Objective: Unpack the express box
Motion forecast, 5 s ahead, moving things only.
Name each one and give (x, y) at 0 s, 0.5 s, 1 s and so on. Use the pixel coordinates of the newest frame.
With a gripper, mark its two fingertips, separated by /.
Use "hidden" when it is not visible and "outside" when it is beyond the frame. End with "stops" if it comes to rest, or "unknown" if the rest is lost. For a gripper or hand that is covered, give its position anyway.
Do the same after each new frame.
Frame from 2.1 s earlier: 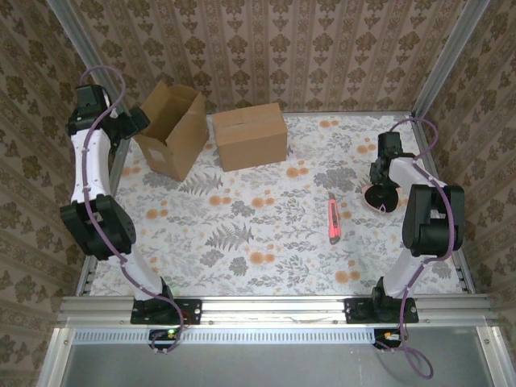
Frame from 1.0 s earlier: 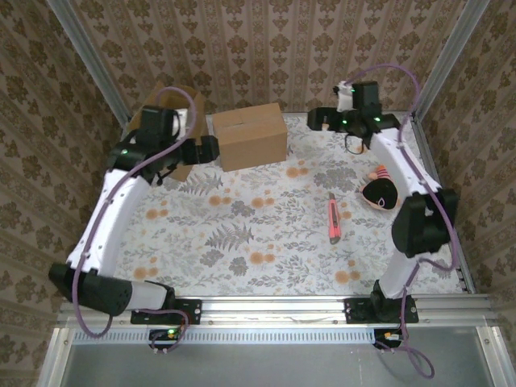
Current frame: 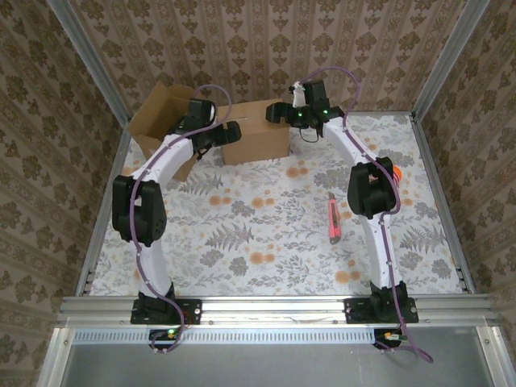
taped cardboard box: (253, 132) (254, 134) (259, 148) (260, 177) (264, 192) (264, 200) stops
robot's left gripper: (211, 140)/(236, 134) (217, 135)/(241, 129) (223, 146)/(247, 142) (224, 172)/(250, 171) (226, 174)/(253, 175) (231, 162)/(257, 163) (219, 161)/(247, 161) (211, 201)/(211, 201) (226, 200)/(227, 200) (229, 192)/(230, 192) (228, 191)/(229, 191)
robot's right gripper: (267, 114)/(285, 118) (266, 123)/(284, 127) (272, 141)/(291, 147) (270, 184)/(293, 187) (267, 211)/(293, 215) (271, 211)/(297, 215) (284, 211)/(312, 213) (327, 205)/(360, 208) (333, 228)/(363, 233) (328, 232)/(350, 235) (331, 231)/(341, 233)

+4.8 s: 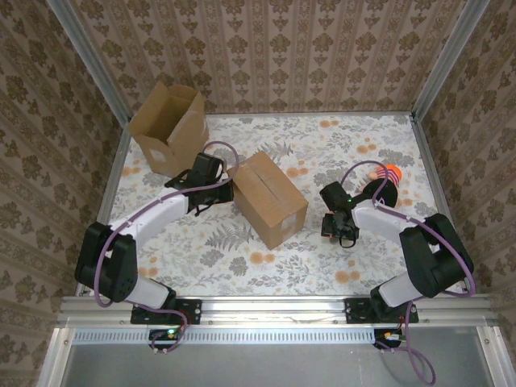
pink utility knife: (334, 219) hidden hidden (324, 183) (320, 183) (313, 184) (306, 185) (300, 181) (297, 170) (297, 166) (298, 165)
robot's left gripper: (230, 192)/(230, 192) (213, 185)/(233, 184) (224, 183)/(250, 185) (255, 180)/(279, 186) (288, 178)/(308, 185) (297, 178)/(310, 182) (309, 176)/(310, 177) (303, 173)/(305, 173) (295, 153)/(296, 153) stops
robot's right gripper: (329, 231)/(345, 234) (332, 231)/(341, 232) (334, 213)/(343, 214) (329, 206)/(337, 206) (314, 211)/(321, 210) (307, 212)/(313, 210) (305, 211)/(311, 210) (297, 206)/(318, 201) (295, 202)/(314, 199) (293, 190)/(302, 186) (289, 188)/(296, 184)

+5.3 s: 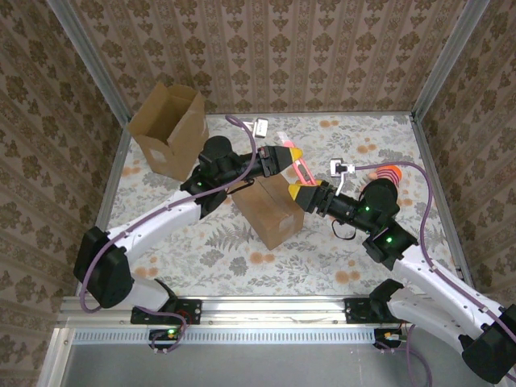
pink utility knife: (299, 165) (301, 165) (301, 165) (301, 166) (300, 166) (298, 164) (296, 164) (295, 164) (297, 164) (295, 160) (285, 156)
robot's left gripper: (299, 153)/(300, 153) (303, 155)/(303, 155) (303, 155)/(303, 155) (302, 156)/(302, 156) (300, 159)/(301, 159) (298, 156)/(299, 156) (296, 155)/(297, 155) (295, 154)/(295, 154) (284, 154)/(290, 151) (229, 155)/(241, 154) (237, 214)/(237, 214)
robot's right gripper: (290, 186)/(296, 183) (290, 185)/(295, 182) (292, 184)/(295, 182) (293, 183)/(296, 182) (295, 182)/(298, 181) (297, 176)/(301, 175) (297, 177)/(300, 176) (295, 179)/(296, 178) (298, 178)/(300, 178) (299, 176)/(302, 175) (290, 169)/(294, 167)

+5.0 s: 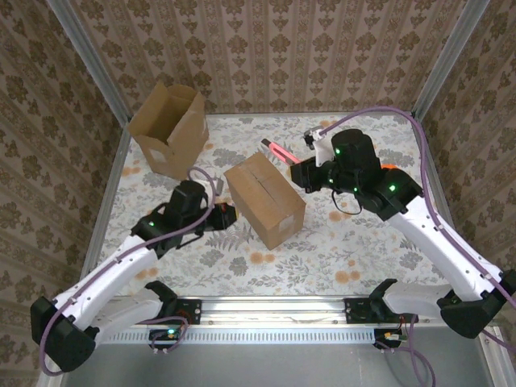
pink utility knife: (285, 156) (283, 157) (280, 159) (276, 161) (270, 164) (264, 166) (264, 164) (264, 163) (262, 167) stops
robot's left gripper: (236, 213)/(236, 213) (258, 232)/(259, 232) (264, 231)/(265, 231) (270, 227)/(271, 227) (239, 214)/(247, 213) (220, 198)/(238, 187) (235, 203)/(250, 191) (242, 205)/(255, 193) stops
robot's right gripper: (290, 169)/(295, 167) (286, 170)/(291, 167) (286, 170)/(290, 168) (286, 173)/(291, 170) (283, 174)/(287, 171) (272, 175)/(275, 171) (272, 172)/(276, 169) (272, 172)/(276, 168) (271, 176)/(274, 172) (268, 178)/(271, 175) (267, 178)/(271, 174)

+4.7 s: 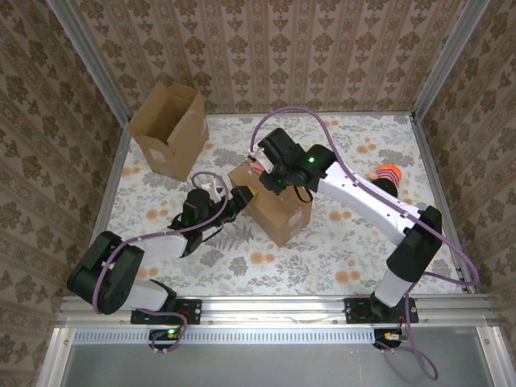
pink utility knife: (259, 169) (258, 167) (257, 165) (256, 163) (256, 164) (257, 165) (259, 168) (262, 171) (264, 174) (268, 178) (273, 184)
robot's right gripper: (268, 178)/(272, 174) (267, 177)/(271, 173) (267, 176)/(271, 172) (264, 170)/(268, 166) (264, 171)/(267, 167) (265, 173)/(269, 170) (266, 175)/(270, 172) (267, 180)/(272, 176) (273, 186)/(277, 182) (278, 188)/(282, 185) (283, 194)/(287, 191)

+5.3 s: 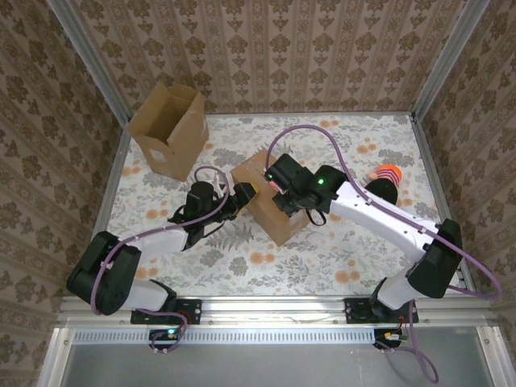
pink utility knife: (276, 187) (280, 194) (287, 201) (298, 210) (310, 221) (318, 227) hidden hidden hidden hidden hidden
robot's left gripper: (246, 203)/(257, 191) (246, 203)/(257, 191) (246, 203)/(257, 191) (246, 203)/(257, 192) (246, 203)/(258, 192) (246, 203)/(258, 191) (238, 183)/(257, 173) (214, 164)/(234, 158) (214, 167)/(234, 162) (206, 183)/(227, 178) (196, 192)/(221, 187)
robot's right gripper: (285, 199)/(290, 196) (290, 206)/(294, 203) (300, 213)/(305, 210) (312, 224)/(317, 221) (319, 233)/(324, 231) (341, 249)/(346, 247) (350, 237)/(356, 236) (340, 220)/(345, 219) (327, 213)/(332, 213) (322, 191)/(327, 191) (315, 180)/(320, 180)

